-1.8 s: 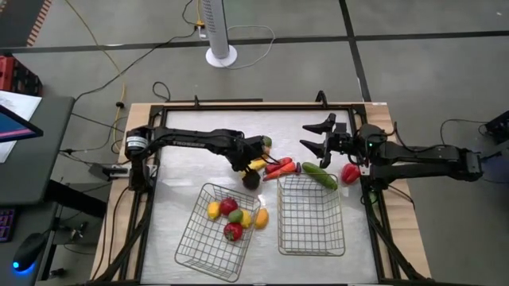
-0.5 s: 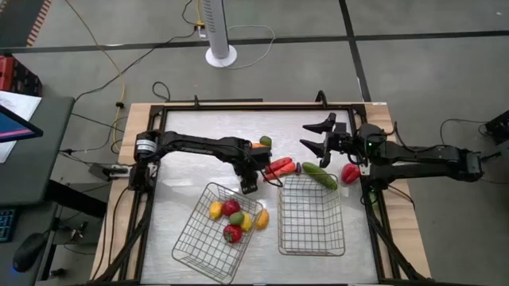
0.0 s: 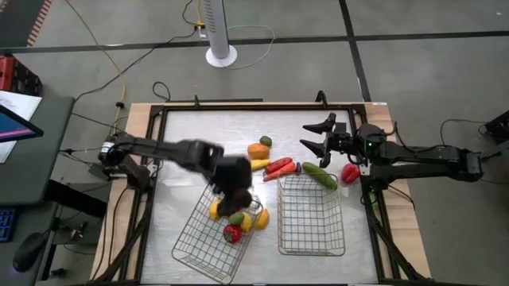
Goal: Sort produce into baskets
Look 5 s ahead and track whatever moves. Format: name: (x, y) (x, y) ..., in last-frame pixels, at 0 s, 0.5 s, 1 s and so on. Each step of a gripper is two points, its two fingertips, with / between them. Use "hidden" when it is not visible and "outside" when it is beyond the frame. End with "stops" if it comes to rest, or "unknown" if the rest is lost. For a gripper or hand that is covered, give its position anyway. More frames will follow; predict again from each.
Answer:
dark purple avocado: (240, 199) (212, 232) (201, 245) stops
orange-brown potato: (258, 151) (258, 151) (258, 151) (258, 151) (258, 151) (268, 150) (277, 148) (280, 147) (287, 145) stops
robot's left gripper: (242, 190)/(240, 205) (221, 210)/(222, 229) (230, 185)/(231, 205) (230, 157)/(234, 177) (212, 134)/(220, 154) (201, 135)/(209, 154) (198, 136)/(206, 154) stops
robot's right gripper: (300, 140)/(302, 126) (300, 140)/(302, 127) (299, 141)/(301, 129) (281, 147)/(285, 137) (251, 155)/(254, 143) (255, 157)/(257, 146) (256, 148)/(259, 138) (263, 149)/(265, 139) (264, 147)/(267, 138) (264, 145)/(265, 139) (244, 163)/(245, 155)

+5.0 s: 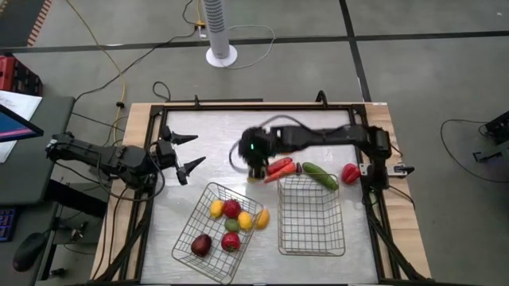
green lime: hidden (240, 213) (239, 228) stops
robot's right gripper: (244, 163)/(245, 155) (227, 214)/(225, 201) (242, 184)/(241, 170) (253, 179)/(251, 167) (257, 180)/(254, 168) (257, 176)/(253, 163) (264, 174)/(258, 163) (265, 169)/(260, 158) (260, 162)/(258, 157) (264, 161)/(260, 149) (269, 159)/(265, 147)

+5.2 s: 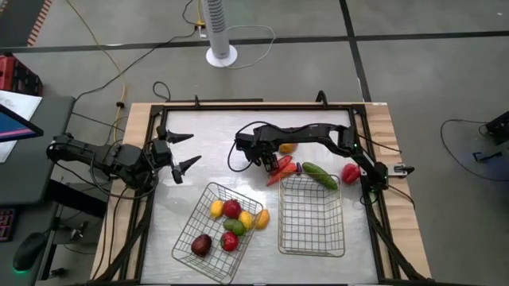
yellow corn cob: hidden hidden (265, 166) (279, 181) (297, 199) (313, 215) (318, 221) stops
robot's right gripper: (268, 156)/(265, 147) (271, 148)/(269, 140) (268, 169)/(268, 160) (274, 186)/(275, 175) (297, 198)/(300, 184) (301, 182)/(305, 168) (275, 167)/(277, 154) (270, 179)/(267, 167) (268, 179)/(264, 168) (276, 177)/(274, 170) (277, 167)/(277, 167)

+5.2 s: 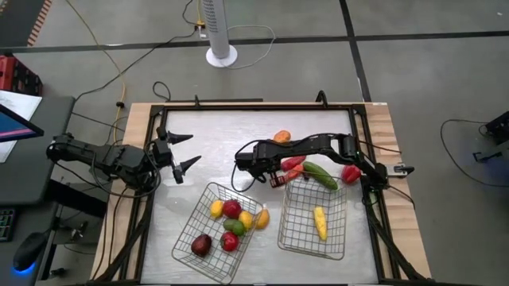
red chili pepper: (291, 163) (292, 162) (295, 160) (297, 164) (279, 164) (270, 166) (264, 168) (262, 168) (262, 167) (262, 166) (263, 158)
robot's right gripper: (275, 164)/(275, 164) (280, 174)/(278, 167) (284, 165)/(283, 163) (282, 163)/(282, 163) (274, 157)/(274, 157) (280, 156)/(280, 156) (275, 166)/(276, 158) (266, 168)/(267, 155) (265, 171)/(267, 159) (270, 170)/(271, 161) (273, 164)/(273, 158)

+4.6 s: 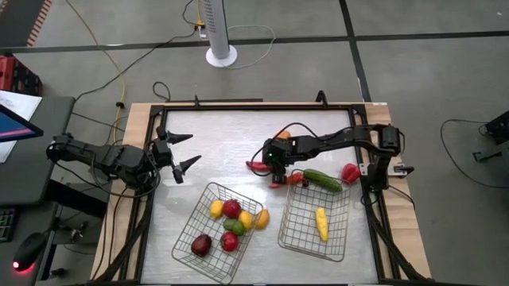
orange-brown potato: (282, 141) (282, 141) (282, 141) (282, 141) (282, 141) (282, 141) (282, 141) (282, 141) (283, 143) (290, 158) (299, 183)
red chili pepper: (262, 166) (263, 156) (279, 170) (304, 184) (319, 194) (313, 199) stops
robot's right gripper: (270, 169)/(271, 162) (273, 160)/(273, 153) (289, 177)/(290, 169) (320, 196)/(323, 187) (318, 185)/(324, 173) (303, 153)/(311, 142) (282, 145)/(286, 132) (279, 149)/(281, 133) (282, 147)/(284, 134) (284, 167)/(287, 152) (307, 193)/(313, 176)

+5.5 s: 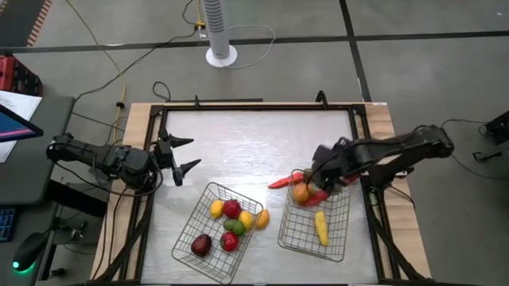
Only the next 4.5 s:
red bell pepper: (351, 173) (351, 173) (351, 174) (353, 176) (347, 171) (316, 152) (306, 171) (300, 198) (298, 234) (301, 232)
robot's right gripper: (321, 173)/(331, 156) (343, 166)/(357, 157) (346, 171)/(360, 162) (348, 178)/(361, 167) (344, 173)/(352, 165) (314, 152)/(321, 145) (307, 178)/(313, 167) (308, 187)/(317, 172) (323, 159)/(336, 145) (315, 171)/(324, 160)

